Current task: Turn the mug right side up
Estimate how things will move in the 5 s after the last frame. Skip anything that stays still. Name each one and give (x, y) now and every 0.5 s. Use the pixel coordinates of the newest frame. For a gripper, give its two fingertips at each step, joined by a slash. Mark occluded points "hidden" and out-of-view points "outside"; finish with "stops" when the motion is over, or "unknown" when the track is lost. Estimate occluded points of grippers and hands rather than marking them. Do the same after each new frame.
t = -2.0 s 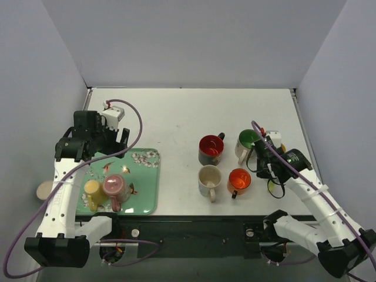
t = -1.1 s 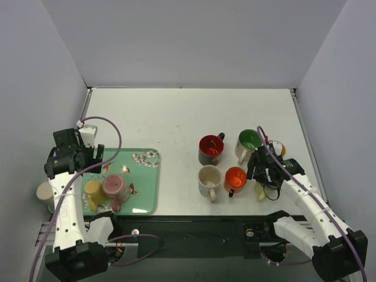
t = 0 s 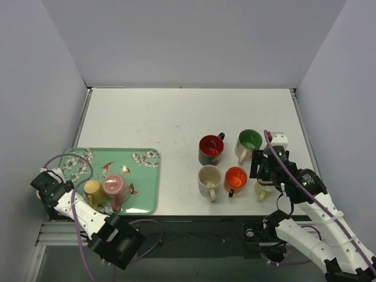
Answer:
tall cream patterned mug: (52, 193) hidden (85, 155) (112, 120) (145, 117) (179, 116) (242, 130) (305, 160) stops
robot's left gripper: (57, 214)/(73, 206) (60, 204)/(63, 202) (66, 169)/(70, 167) (108, 131)/(111, 131) (129, 132)/(131, 132) (125, 132)/(138, 131) (109, 134)/(128, 138) (106, 143)/(126, 148) (99, 158)/(118, 167) (70, 189)/(90, 191) (85, 206)/(96, 207)
robot's right gripper: (252, 168)/(266, 168) (253, 167)/(268, 167) (254, 155)/(268, 155) (190, 142)/(206, 134) (134, 129)/(147, 125) (140, 117)/(140, 117) (285, 116)/(285, 116) (304, 152)/(305, 153) (296, 150)/(301, 155) (294, 136)/(307, 144) (291, 134)/(304, 142)

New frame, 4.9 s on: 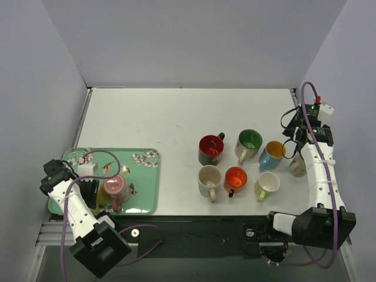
yellow mug: (96, 193) (96, 185) (91, 160) (114, 125) (137, 117) (156, 117) (186, 140) (192, 137) stops
pink patterned mug: (117, 190) (117, 190) (117, 190) (117, 190) (117, 190) (117, 190) (117, 190) (117, 190) (118, 190) (119, 178) (119, 167)
robot's left gripper: (83, 207)/(96, 208) (89, 196)/(90, 196) (83, 174)/(86, 174) (109, 132)/(111, 132) (138, 136)/(140, 136) (125, 135)/(139, 138) (93, 156)/(114, 162) (99, 182)/(116, 190) (101, 187)/(115, 194) (99, 178)/(114, 187) (103, 167)/(119, 176)
robot's right gripper: (292, 134)/(305, 142) (291, 135)/(304, 142) (283, 132)/(296, 139) (191, 133)/(210, 127) (142, 132)/(154, 124) (152, 119)/(152, 119) (177, 141)/(177, 141) (182, 142)/(185, 141) (181, 130)/(192, 128) (189, 130)/(200, 127) (193, 133)/(204, 130)

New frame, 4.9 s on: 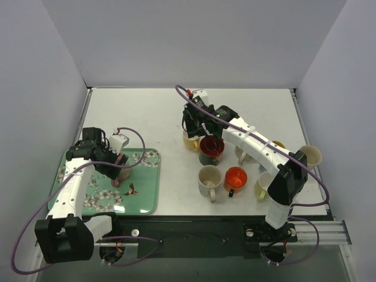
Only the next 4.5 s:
pink patterned mug: (119, 168) (119, 163) (119, 157) (122, 136) (137, 123) (145, 122) (169, 145) (180, 162) (183, 167) (183, 167)
robot's left gripper: (103, 167)/(119, 176) (108, 175)/(118, 179) (114, 167)/(116, 168) (113, 154)/(117, 154) (135, 142)/(137, 143) (142, 140)/(143, 141) (114, 143)/(131, 148) (101, 150)/(121, 154) (100, 144)/(121, 149) (108, 144)/(127, 146)
robot's right gripper: (192, 132)/(204, 129) (193, 134)/(205, 131) (196, 138)/(208, 134) (182, 143)/(197, 134) (147, 137)/(160, 131) (143, 135)/(147, 133) (164, 141)/(165, 141) (172, 168)/(172, 168) (165, 165)/(183, 155) (255, 127)/(278, 132)

